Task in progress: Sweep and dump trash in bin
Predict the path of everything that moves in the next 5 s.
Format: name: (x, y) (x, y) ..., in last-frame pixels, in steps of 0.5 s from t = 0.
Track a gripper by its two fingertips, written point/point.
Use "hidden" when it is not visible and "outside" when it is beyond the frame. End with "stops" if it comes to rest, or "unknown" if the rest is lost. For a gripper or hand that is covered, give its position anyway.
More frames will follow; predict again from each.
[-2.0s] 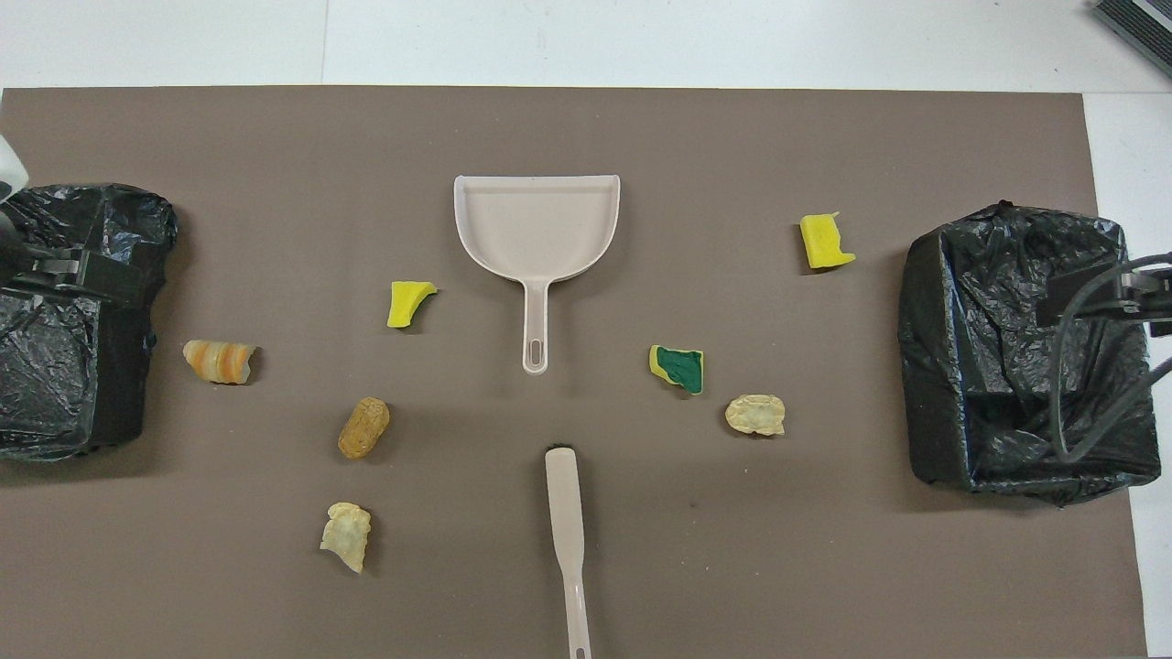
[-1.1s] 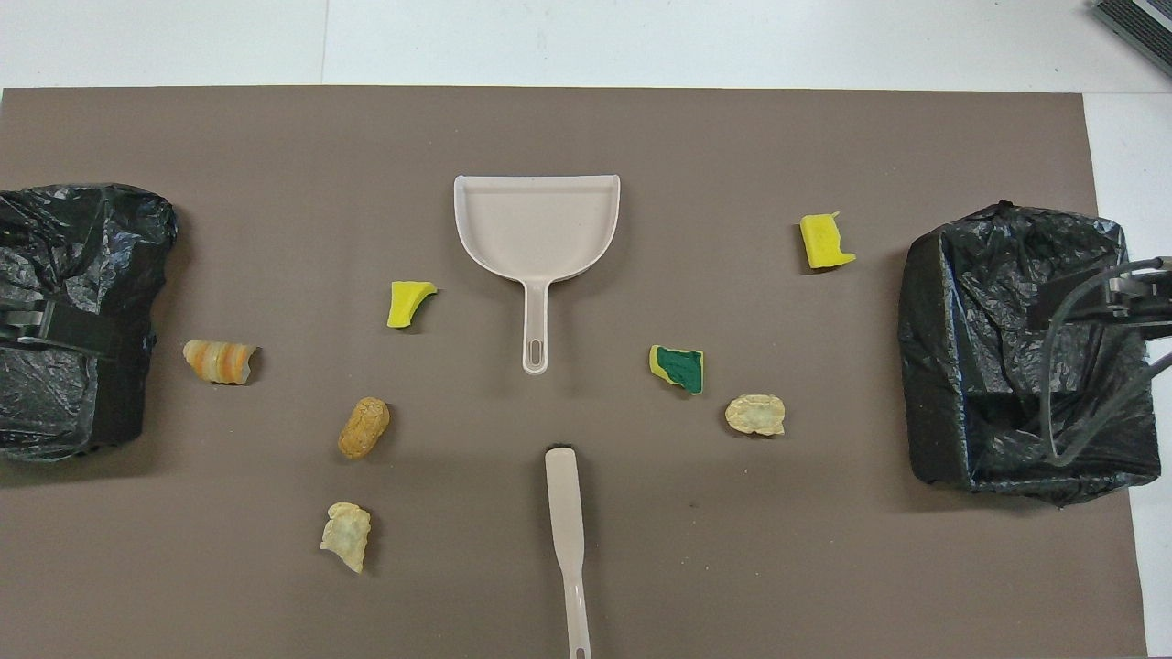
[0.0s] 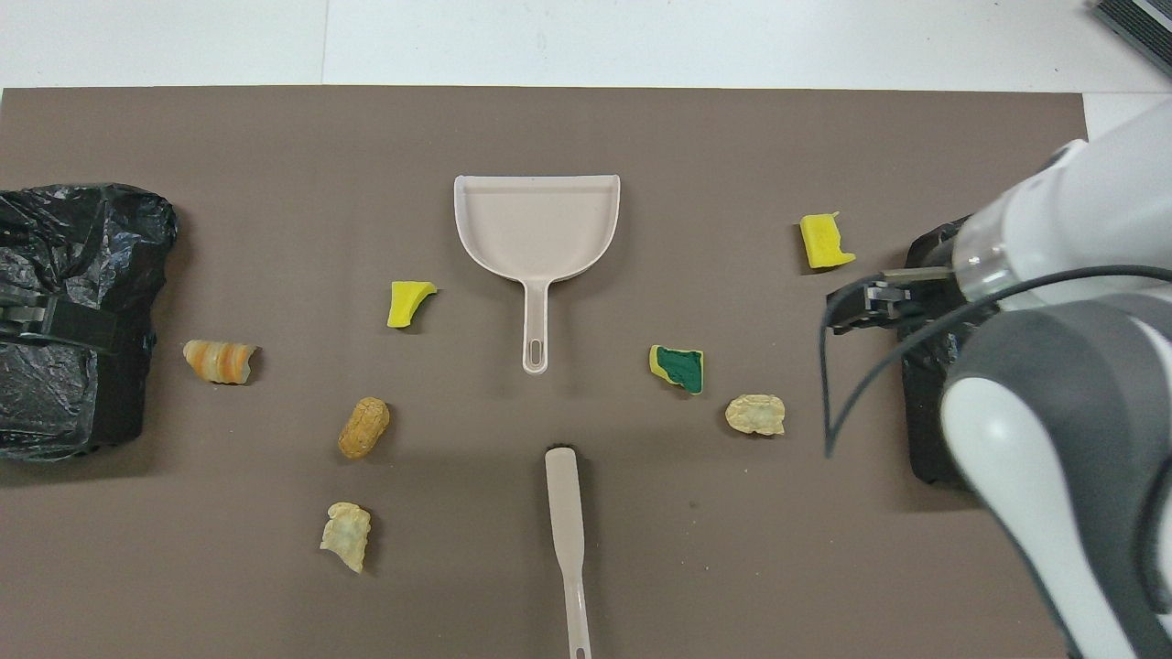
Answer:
beige dustpan: (537, 253) (537, 253) (537, 253) (537, 253) (537, 253) (557, 247) (608, 227) (647, 231) (654, 281) (648, 315) (648, 322)
robot's left gripper: (103, 339)/outside (99, 342)/outside (158, 381)/(55, 370) (259, 425)/(163, 415) (321, 473)/(231, 459) (399, 512)/(309, 508) (489, 556)/(406, 557) (563, 601)/(487, 615) (615, 619)/(547, 636) (617, 622)/(557, 637) (594, 627)/(575, 631)
robot's right gripper: (936, 320)/(842, 321) (762, 311)/(679, 307) (650, 308)/(576, 297) (576, 322)/(511, 318) (564, 331)/(527, 330) (568, 325)/(545, 324) (638, 297)/(613, 301) (728, 289)/(707, 303) (759, 298)/(748, 319) (755, 314)/(750, 337) (755, 321)/(750, 344)

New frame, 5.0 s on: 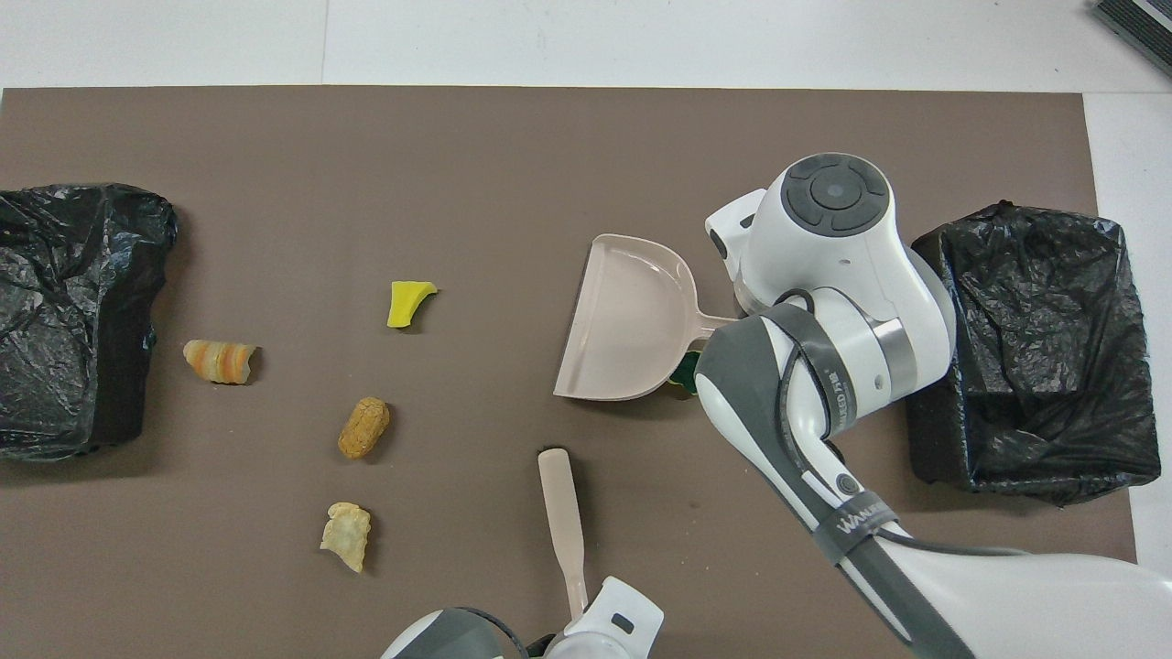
beige dustpan: (648, 322) (643, 341) (624, 356) (600, 363) stops
beige hand brush: (568, 555) (479, 528) (381, 528) (285, 543) (307, 553) (371, 520) (429, 445) (446, 409) (322, 362) (238, 346) (159, 350)
brown oval nugget: (364, 427) (364, 427) (364, 427) (364, 427) (364, 427) (380, 411) (423, 368) (457, 341) (465, 337) stops
pale dumpling: (346, 535) (346, 535) (346, 535) (346, 535) (359, 530) (381, 524) hidden hidden (454, 469) stops
robot's left gripper: (595, 627)/(575, 631) (524, 601)/(503, 608) (409, 594)/(387, 606) (317, 595)/(296, 609) (348, 606)/(329, 620) (431, 574)/(414, 587) (486, 490)/(470, 503) (503, 456)/(487, 468) (368, 427)/(348, 435) (196, 418)/(173, 421) (157, 440)/(134, 443)
robot's right gripper: (755, 321)/(750, 344) (753, 320)/(751, 344) (715, 316)/(718, 341) (696, 331)/(699, 354) (697, 334)/(700, 358) (697, 336)/(700, 359) (698, 336)/(701, 360) (698, 336)/(701, 360) (701, 341)/(702, 365) stops

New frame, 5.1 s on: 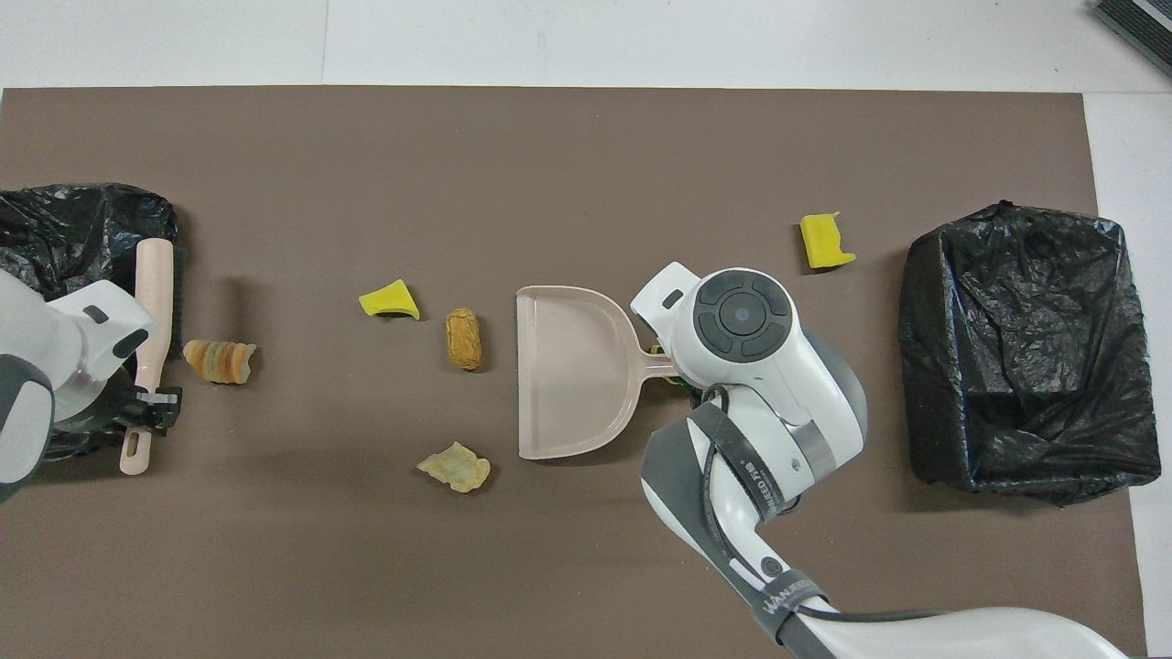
beige hand brush: (148, 351) (206, 375) (296, 374) (430, 402) (499, 441) (482, 482) (427, 537) (413, 569) (425, 554) (439, 533) (514, 476)
yellow sponge wedge: (390, 300) (390, 300) (390, 300) (490, 309) (532, 328) (499, 369) (417, 423) (405, 444) (404, 424) (398, 407) (442, 371)
striped bread roll: (220, 361) (250, 352) (340, 350) (471, 387) (537, 420) (545, 423) (541, 424) (557, 438) (557, 439) (557, 439) (572, 436)
brown oval nugget: (465, 337) (465, 337) (465, 337) (506, 354) (576, 379) (598, 378) (600, 378) (612, 386) stops
pale dumpling: (454, 469) (454, 469) (454, 469) (454, 469) hidden hidden (456, 466) (451, 474) (456, 467) (459, 466) (521, 413)
robot's left gripper: (159, 445)/(136, 448) (213, 443)/(192, 444) (330, 446)/(310, 443) (405, 469)/(387, 462) (502, 513)/(483, 506) (484, 550)/(461, 551) (451, 609)/(428, 615) (431, 645)/(409, 652) (454, 625)/(433, 632) (496, 575)/(478, 583) (560, 532)/(543, 541)
robot's right gripper: (698, 348)/(699, 372) (699, 350)/(699, 374) (699, 351)/(700, 375) (700, 352)/(700, 376) (700, 353)/(700, 377) (703, 354)/(703, 377) (705, 353)/(705, 377) (717, 355)/(719, 378) stops

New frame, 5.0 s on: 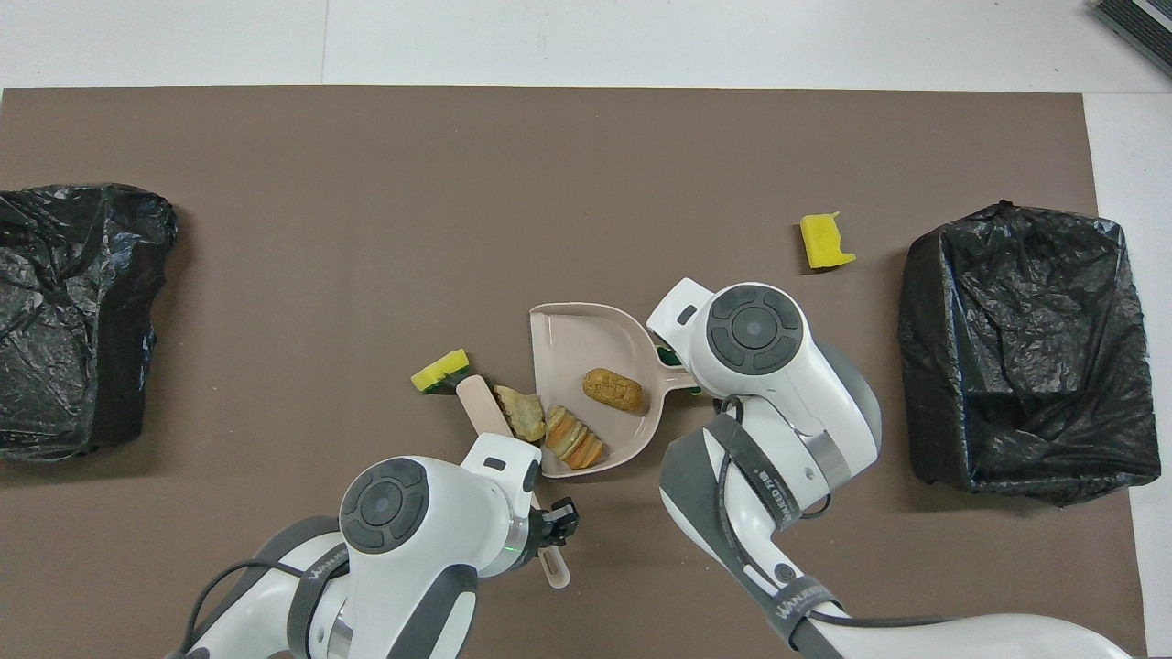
beige hand brush: (513, 476) (578, 465) (583, 465) (593, 466) (554, 459) (499, 456) (458, 477) (356, 469) (334, 443) (333, 414) (369, 404)
yellow sponge wedge: (441, 372) (510, 359) (517, 371) (538, 367) (529, 360) (500, 345) (499, 359) (452, 362) (444, 360) (428, 351) (428, 351)
striped bread roll: (571, 436) (597, 427) stops
pale dumpling: (520, 414) (574, 385) stops
robot's left gripper: (559, 532)/(542, 541) (625, 521)/(607, 530) (636, 522)/(619, 531) (648, 523)/(630, 533) (609, 523)/(591, 532) (517, 523)/(497, 525) (450, 553)/(431, 548) (330, 541)/(313, 534) (306, 507)/(289, 499) (310, 470)/(291, 467) (361, 466)/(342, 465)

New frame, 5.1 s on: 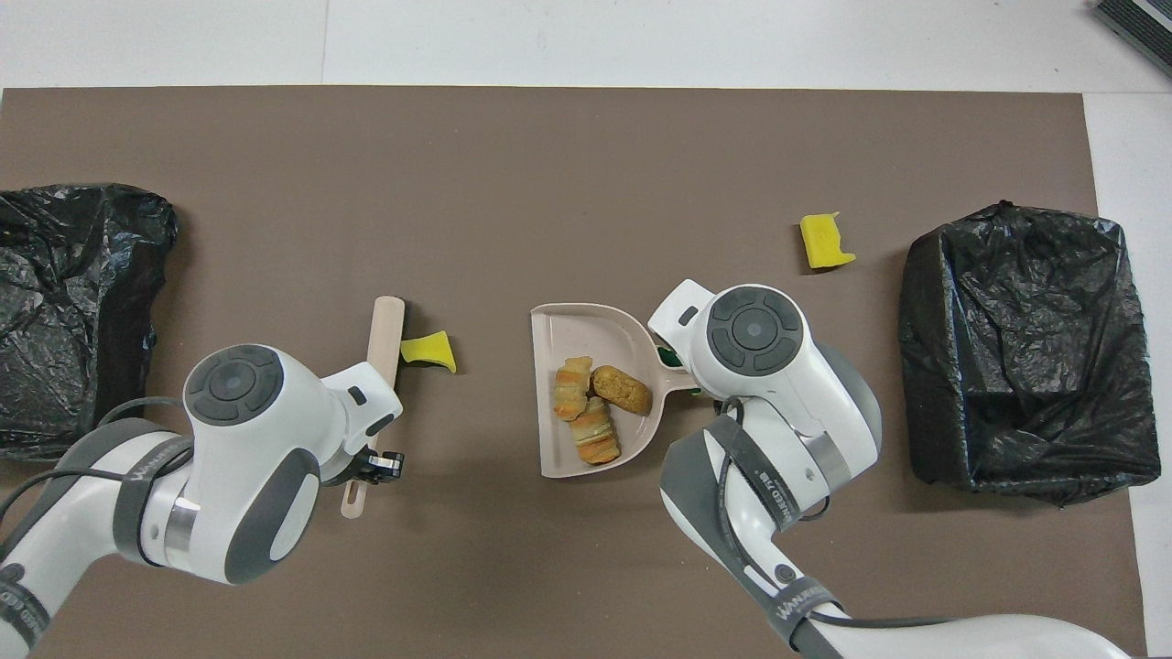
beige dustpan: (610, 386) (606, 386) (597, 388) (601, 381) (604, 377) (608, 375) (608, 375) (610, 375) (617, 373) (633, 366) (671, 347)
beige hand brush: (374, 403) (489, 439) (523, 448) (511, 456) (492, 463) (510, 445) (553, 439) (568, 445) (557, 465) (519, 487) (483, 517)
yellow sponge wedge: (428, 351) (543, 364) (544, 361) (537, 359) (519, 373) (531, 372) (556, 369) (560, 370) (555, 376) (562, 372) (598, 356)
striped bread roll: (592, 430) (586, 430) (575, 430) (580, 423) (584, 419) (587, 417) (589, 416) (592, 412) (593, 411) (609, 407) (647, 392)
brown oval nugget: (621, 388) (617, 390) (612, 395) (615, 388) (619, 385) (621, 383) (623, 383) (624, 382) (630, 380) (647, 373) (688, 356)
pale dumpling: (571, 386) (568, 384) (568, 384) (571, 376) (573, 372) (578, 370) (582, 369) (585, 367) (590, 366) (605, 358) (643, 339)
robot's left gripper: (371, 470)/(352, 468) (502, 504)/(483, 505) (557, 510)/(539, 514) (536, 520)/(518, 523) (513, 529)/(494, 532) (533, 501)/(515, 506) (598, 497)/(579, 503) (607, 507)/(588, 513) (604, 541)/(583, 547) (545, 549)/(523, 555) (494, 582)/(473, 588)
robot's right gripper: (720, 359)/(722, 382) (716, 363)/(717, 386) (705, 370)/(705, 393) (709, 365)/(709, 389) (712, 363)/(712, 386) (716, 361)/(715, 384) (716, 361)/(715, 384) (720, 361)/(719, 384) (722, 361)/(721, 385) (729, 356)/(728, 379) (773, 332)/(773, 357)

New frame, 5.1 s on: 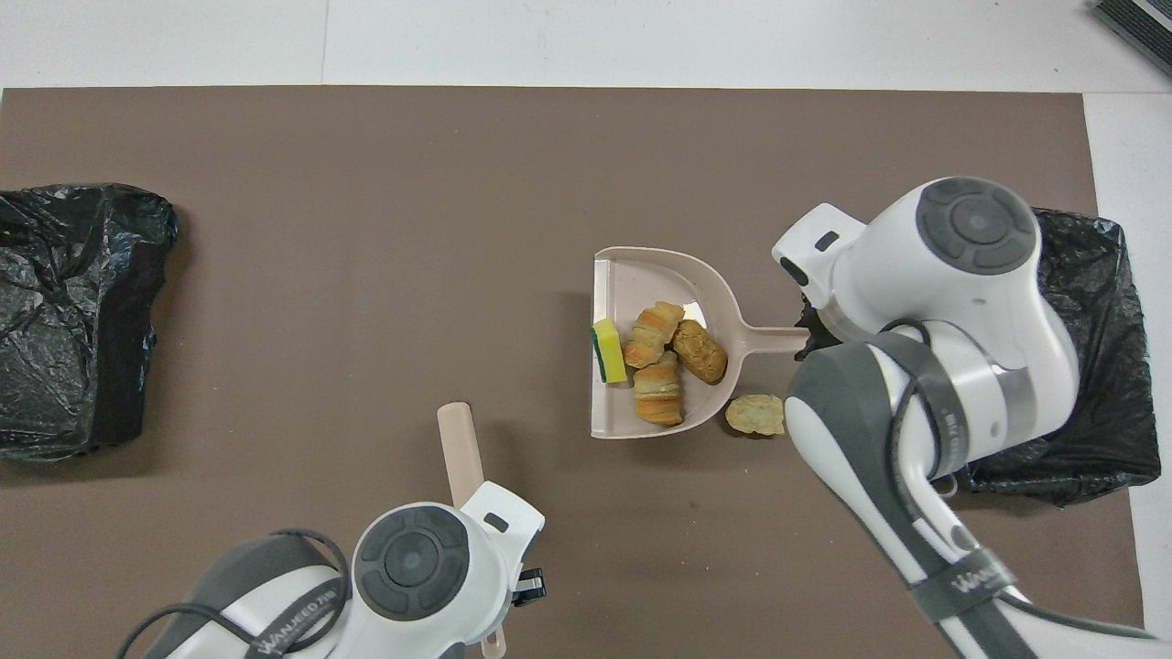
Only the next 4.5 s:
beige dustpan: (681, 342) (807, 333) (948, 340) (1082, 355) (1136, 353) (1156, 348) (1170, 341) (1169, 331) (1162, 318) (1091, 318)
beige hand brush: (472, 525) (520, 562) (531, 571) (537, 575) (538, 575) (534, 570) stops
yellow sponge wedge: (608, 351) (724, 344) (857, 350) (988, 364) (1041, 363) (1045, 360) (1042, 352) (1039, 350) (1037, 358) hidden
striped bread roll: (657, 388) (777, 384) (912, 393) (1044, 406) (1100, 404) (1101, 396) (1053, 412) (1021, 435) (1047, 437) (1049, 438)
brown oval nugget: (700, 351) (821, 342) (958, 350) (1092, 363) (1149, 361) (1147, 357) (1081, 337) (1008, 320) (982, 320) (980, 320)
pale dumpling: (654, 333) (772, 324) (909, 329) (1042, 343) (1099, 343) (1076, 319) (1049, 297) (1051, 296) (1049, 295) hidden
robot's left gripper: (499, 595)/(478, 601) (543, 630)/(523, 634) (554, 635)/(536, 637) (553, 642)/(534, 645) (557, 653)/(538, 655) (552, 649)/(533, 651) (559, 645)/(521, 650) (575, 590)/(514, 602) (501, 479)/(429, 496) (387, 384)/(302, 411)
robot's right gripper: (803, 325)/(803, 351) (924, 305)/(928, 332) (1079, 317)/(1083, 345) outside outside outside outside outside outside outside

